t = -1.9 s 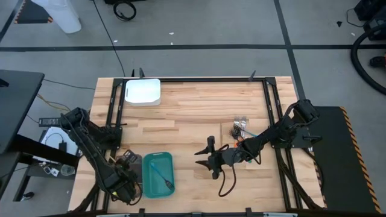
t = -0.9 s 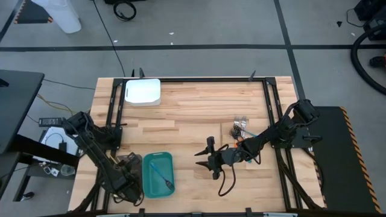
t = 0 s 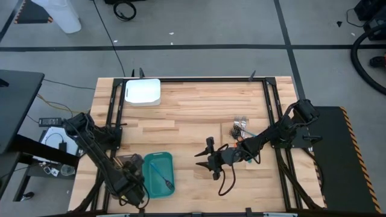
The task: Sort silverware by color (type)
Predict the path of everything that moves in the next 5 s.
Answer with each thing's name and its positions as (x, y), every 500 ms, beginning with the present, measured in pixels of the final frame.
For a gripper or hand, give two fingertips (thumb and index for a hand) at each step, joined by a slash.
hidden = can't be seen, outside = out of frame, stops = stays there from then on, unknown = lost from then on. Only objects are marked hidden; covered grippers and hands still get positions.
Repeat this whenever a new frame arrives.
robot's left gripper: (128, 169)/(125, 172) (154, 173)/(151, 177) (156, 173)/(154, 176) (158, 174)/(156, 178) (160, 172)/(158, 175) (161, 172)/(159, 175) stops
robot's right gripper: (196, 163)/(195, 156) (202, 161)/(201, 155) (219, 147)/(219, 141) (236, 142)/(237, 137) (238, 142)/(241, 138) (239, 143)/(241, 139) (238, 143)/(241, 140) (240, 147)/(243, 143) (240, 146)/(242, 143) (240, 148)/(242, 145) (239, 147)/(240, 146)

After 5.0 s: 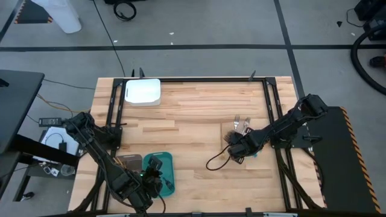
dark fork with blue handle: (238, 148) (228, 148) (213, 152) (206, 158) (204, 163) (205, 168) (206, 171) (206, 171) (188, 171) (176, 170) (168, 170)
robot's left gripper: (162, 173)/(160, 177) (165, 173)/(163, 177) (167, 165)/(166, 170) (177, 163)/(176, 168) (194, 164)/(192, 170) (204, 168)/(202, 175) (206, 172)/(204, 178) (205, 175)/(205, 175) (194, 172)/(194, 172) (168, 164)/(168, 164) (163, 165)/(163, 165)
robot's right gripper: (239, 147)/(240, 146) (227, 148)/(227, 147) (207, 153)/(207, 152) (200, 158)/(199, 158) (200, 171)/(199, 170) (201, 175)/(201, 175) (202, 176)/(201, 175) (203, 177)/(202, 176) (201, 174)/(198, 168) (201, 164)/(199, 157) (201, 163)/(199, 156)

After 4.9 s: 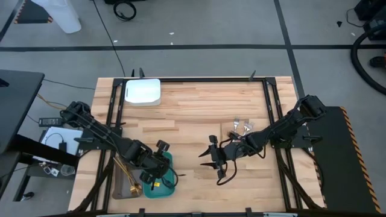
dark fork with blue handle: (169, 170) (163, 171) (162, 172) (161, 172) (160, 172) hidden hidden hidden hidden hidden hidden
robot's left gripper: (164, 164)/(164, 164) (154, 164)/(154, 164) (152, 164)/(152, 165) (153, 164)/(151, 167) (160, 167)/(158, 170) (164, 167)/(162, 170) (166, 169)/(164, 172) stops
robot's right gripper: (201, 164)/(199, 157) (201, 159)/(200, 152) (200, 159)/(199, 152) (201, 161)/(200, 154) (209, 158)/(208, 152) (216, 156)/(216, 150) (231, 144)/(231, 139) (238, 134)/(239, 130) (241, 135)/(241, 131) stops

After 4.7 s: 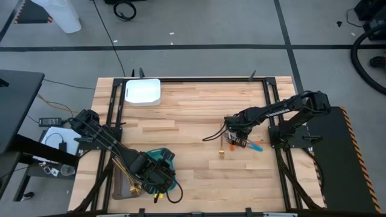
dark fork with blue handle: (245, 137) (245, 137) (245, 137) (240, 135) (230, 136) (223, 145) (229, 159) (230, 162) (229, 160) (227, 159) (216, 162)
robot's left gripper: (168, 170)/(166, 173) (168, 170)/(166, 173) (168, 170)/(166, 173) (168, 170)/(166, 173) (174, 170)/(172, 174) (188, 164)/(187, 167) (206, 162)/(205, 168) (215, 161)/(213, 168) (219, 161)/(217, 168) (218, 164)/(218, 165) (211, 169)/(211, 169)
robot's right gripper: (241, 136)/(242, 132) (242, 137)/(243, 134) (241, 136)/(242, 136) (236, 133)/(236, 133) (221, 137)/(221, 137) (211, 149)/(210, 149) (216, 166)/(216, 165) (219, 169)/(219, 168) (217, 165)/(217, 165) (217, 165)/(217, 164) (217, 166)/(213, 160)

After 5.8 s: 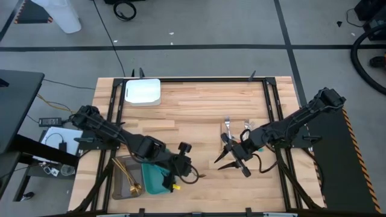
dark fork with blue handle: (191, 169) (179, 169) (168, 166) (164, 167) (162, 170) (160, 172) hidden hidden hidden hidden hidden
hand on the right: outside outside outside outside outside outside outside outside (361, 13)/(358, 10) (358, 24)/(358, 27) outside
robot's left gripper: (191, 171)/(191, 171) (177, 168)/(177, 168) (164, 160)/(164, 160) (162, 156)/(162, 156) (159, 156)/(158, 157) (154, 163)/(154, 163) (157, 167)/(157, 167) (156, 168)/(156, 169) (158, 170)/(158, 170) (159, 169)/(156, 172) (164, 164)/(161, 168)

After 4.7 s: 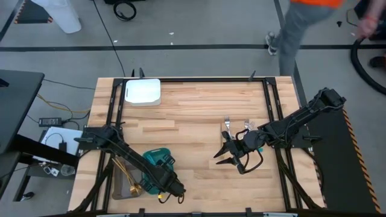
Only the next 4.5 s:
robot's left gripper: (157, 167)/(154, 171) (174, 165)/(171, 169) (189, 164)/(187, 168) (190, 164)/(190, 165) (195, 160)/(194, 161) (194, 161)/(194, 162) (197, 163)/(197, 164) (192, 166)/(192, 167) stops
robot's right gripper: (216, 164)/(214, 158) (216, 164)/(214, 158) (219, 159)/(218, 154) (223, 157)/(222, 152) (233, 147)/(233, 143) (240, 144)/(241, 140) (241, 141)/(243, 135) (241, 145)/(242, 139) (243, 148)/(242, 144) (240, 148)/(241, 146)

